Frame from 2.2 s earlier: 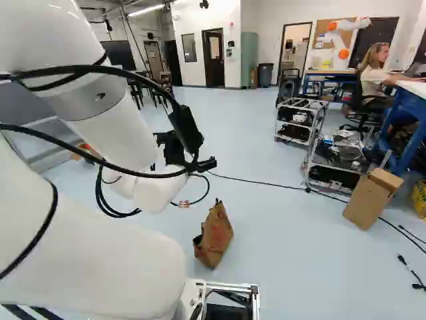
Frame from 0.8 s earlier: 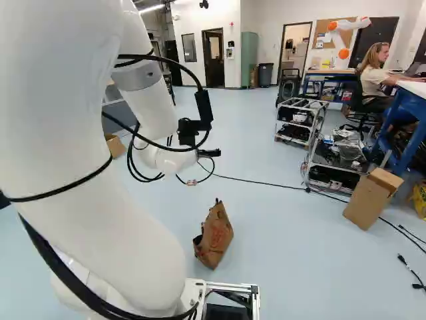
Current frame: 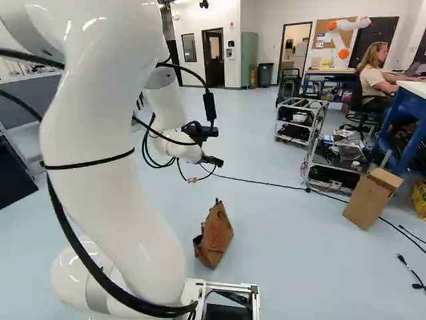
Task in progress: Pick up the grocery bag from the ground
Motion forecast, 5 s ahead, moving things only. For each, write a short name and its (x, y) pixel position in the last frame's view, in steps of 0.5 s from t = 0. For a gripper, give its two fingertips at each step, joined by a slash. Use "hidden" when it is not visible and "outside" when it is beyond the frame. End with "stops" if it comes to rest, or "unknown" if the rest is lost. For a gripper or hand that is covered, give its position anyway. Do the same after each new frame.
black two-finger robot gripper: (222, 165)/(185, 161) (219, 179)/(187, 174) (216, 193)/(189, 186) (213, 203)/(190, 196) (212, 207)/(190, 200) (212, 212)/(191, 205) (213, 215)/(192, 209) (213, 219)/(193, 212) (214, 222)/(194, 215) (216, 223)/(197, 216) (218, 225)/(199, 218)

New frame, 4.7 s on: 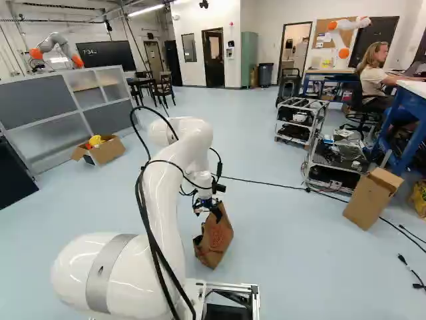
black two-finger robot gripper: (217, 223)/(198, 216) (219, 226)/(200, 219) (219, 229)/(201, 222) (219, 232)/(202, 225) (216, 232)/(205, 227) (211, 230)/(209, 229) (210, 229)/(208, 227) (210, 225)/(208, 224) (209, 223)/(207, 222) stops

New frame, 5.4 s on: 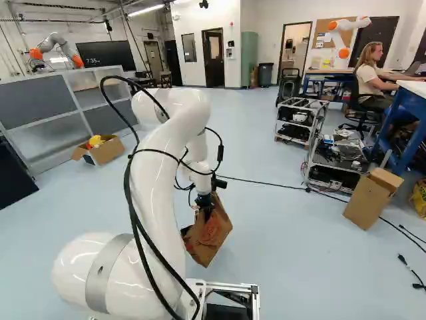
brown paper grocery bag: (208, 230) (207, 230) (206, 231) (205, 229) (204, 224) (204, 219) (202, 215) (202, 212) (202, 209) (204, 201) (206, 191)
black two-finger robot gripper: (206, 223)/(204, 221) (206, 222)/(204, 221) (205, 222)/(203, 221) (204, 220)/(202, 219) (203, 215)/(201, 214) (202, 211)/(200, 209) (201, 206)/(199, 205) (201, 203)/(199, 202) (202, 201)/(200, 200) (204, 194)/(201, 193) (206, 185)/(203, 184)

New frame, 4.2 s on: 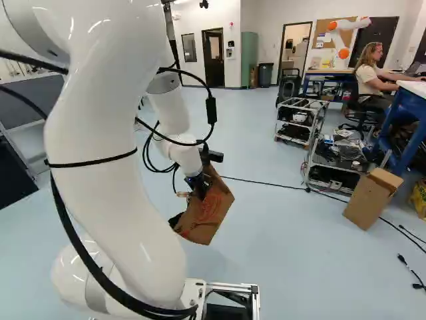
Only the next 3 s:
brown paper grocery bag: (203, 207) (205, 197) (207, 188) (208, 179) (206, 171) (203, 167) (202, 166)
black two-finger robot gripper: (203, 200)/(200, 199) (205, 191)/(202, 189) (207, 181)/(204, 180) (206, 172)/(203, 171) (201, 166)/(198, 165) (197, 163)/(193, 163) (195, 163)/(192, 162)

